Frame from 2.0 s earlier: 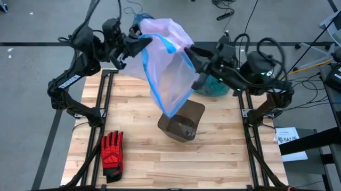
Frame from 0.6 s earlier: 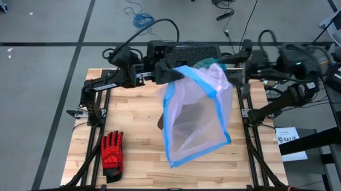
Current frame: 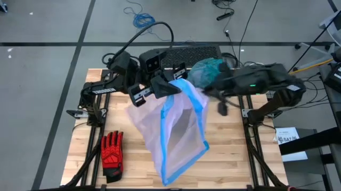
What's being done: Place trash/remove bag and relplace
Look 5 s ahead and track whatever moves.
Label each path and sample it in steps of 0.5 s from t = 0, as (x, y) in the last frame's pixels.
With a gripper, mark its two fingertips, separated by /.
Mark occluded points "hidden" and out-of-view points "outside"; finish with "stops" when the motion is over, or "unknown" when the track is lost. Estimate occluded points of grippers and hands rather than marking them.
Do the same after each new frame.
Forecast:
translucent pink trash bag with blue rim: (172, 127) (179, 127) (187, 126) (196, 117) (210, 106) (195, 106) (189, 108) (183, 111) (179, 112) (183, 109) (194, 108)
robot's left gripper: (180, 90)/(180, 90) (192, 85)/(192, 85) (181, 91)/(181, 91) (190, 81)/(190, 81) (204, 82)/(204, 82) (176, 85)/(176, 85) (173, 87)/(173, 87) (172, 75)/(172, 75) (175, 73)/(175, 73) (181, 75)/(181, 75) (182, 74)/(182, 74)
robot's right gripper: (201, 92)/(201, 92) (224, 81)/(224, 81) (212, 88)/(212, 88) (223, 90)/(223, 90) (229, 91)/(229, 91) (216, 94)/(216, 94) (198, 99)/(198, 99) (221, 95)/(221, 95) (207, 97)/(207, 97) (216, 94)/(216, 93) (229, 93)/(227, 84)

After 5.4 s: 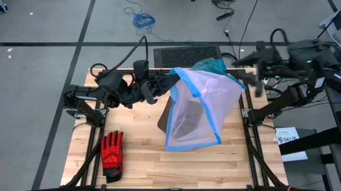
translucent pink trash bag with blue rim: (202, 106) (178, 114) (153, 122) (170, 121) (196, 116) (190, 124) (184, 129) (182, 130) (190, 130) (191, 133) (191, 132)
robot's left gripper: (183, 73)/(183, 73) (180, 75)/(180, 75) (180, 81)/(180, 81) (198, 88)/(198, 88) (208, 77)/(208, 77) (208, 85)/(208, 85) (203, 91)/(203, 91) (205, 95)/(205, 95) (205, 96)/(205, 96) (205, 101)/(205, 101) (207, 105)/(207, 105)
robot's right gripper: (228, 75)/(229, 66) (191, 84)/(191, 83) (201, 103)/(201, 103) (222, 102)/(222, 102) (209, 76)/(209, 76) (186, 106)/(186, 106) (183, 117)/(183, 117) (193, 111)/(193, 111) (179, 84)/(179, 84) (168, 112)/(168, 112) (181, 118)/(181, 118)

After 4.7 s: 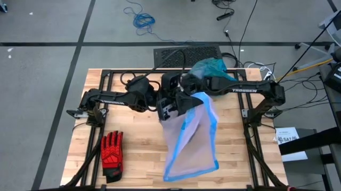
translucent pink trash bag with blue rim: (191, 134) (192, 131) (192, 128) (193, 124) (191, 119) (189, 117) (188, 116) (184, 117) (176, 119) stops
small brown trash bin: (183, 118) (186, 115) (188, 113) (188, 112) (187, 110) (186, 110) (186, 110) (186, 110) (183, 111) (182, 114) (181, 115)
robot's left gripper: (205, 102)/(205, 102) (210, 104)/(210, 104) (206, 99)/(206, 99) (205, 94)/(205, 94) (195, 83)/(195, 83) (194, 83)/(194, 83) (190, 80)/(190, 80) (190, 81)/(190, 81) (190, 85)/(190, 85) (185, 84)/(185, 84) (185, 88)/(185, 88)
robot's right gripper: (177, 120)/(177, 120) (181, 116)/(181, 116) (182, 94)/(182, 94) (200, 73)/(200, 73) (211, 94)/(211, 94) (206, 92)/(206, 92) (221, 105)/(221, 105) (198, 107)/(198, 107) (190, 118)/(190, 118) (189, 118)/(189, 118) (198, 107)/(198, 107)

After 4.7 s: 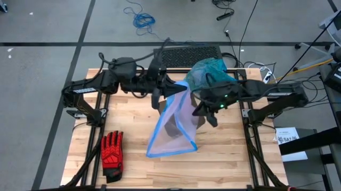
translucent pink trash bag with blue rim: (175, 121) (176, 117) (179, 115) (179, 105) (179, 103) (180, 102) (181, 103) (182, 104) (183, 103) (184, 103) (181, 107)
robot's left gripper: (185, 87)/(185, 87) (185, 80)/(185, 80) (193, 78)/(193, 78) (190, 64)/(190, 64) (191, 59)/(191, 59) (195, 62)/(195, 62) (196, 61)/(196, 61) (195, 68)/(195, 68) (194, 69)/(194, 69) (185, 71)/(185, 71) (183, 83)/(183, 83)
robot's right gripper: (192, 115)/(192, 115) (200, 111)/(200, 111) (192, 118)/(192, 118) (189, 116)/(189, 116) (183, 119)/(183, 119) (187, 115)/(187, 115) (191, 111)/(191, 110) (194, 107)/(194, 106) (188, 102)/(195, 96) (199, 94)/(200, 94) (200, 93)/(200, 93)

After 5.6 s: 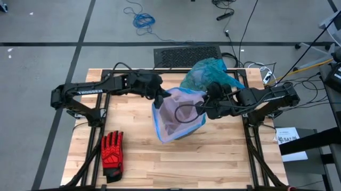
robot's left gripper: (170, 94)/(170, 94) (169, 96)/(169, 96) (168, 97)/(168, 97) (169, 95)/(171, 97) (167, 90)/(169, 93) (163, 81)/(165, 85) (167, 92)/(167, 92) (162, 93)/(162, 93) (161, 95)/(161, 95) (160, 99)/(160, 99) (160, 103)/(160, 103)
robot's right gripper: (201, 93)/(201, 93) (202, 97)/(202, 97) (200, 91)/(200, 91) (199, 91)/(199, 91) (199, 91)/(199, 91) (199, 91)/(199, 91) (198, 92)/(198, 92) (200, 94)/(200, 94) (200, 98)/(200, 98) (201, 104)/(201, 104) (207, 101)/(209, 101)

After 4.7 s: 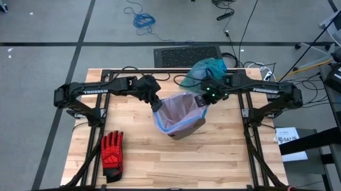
robot's left gripper: (160, 102)/(160, 102) (160, 103)/(160, 103) (161, 103)/(161, 103) (161, 103)/(161, 103) (161, 103)/(161, 103) (161, 103)/(161, 103) (161, 103)/(161, 103) (163, 105)/(163, 105) (162, 108)/(162, 108) stops
robot's right gripper: (202, 103)/(202, 103) (208, 102)/(211, 100) (201, 103)/(204, 101) (206, 101)/(211, 99) (197, 107)/(197, 107) (203, 130)/(203, 130) (210, 130)/(210, 130) (204, 132)/(204, 132) (204, 131)/(204, 130) (211, 131)/(211, 131) (212, 145)/(212, 145)

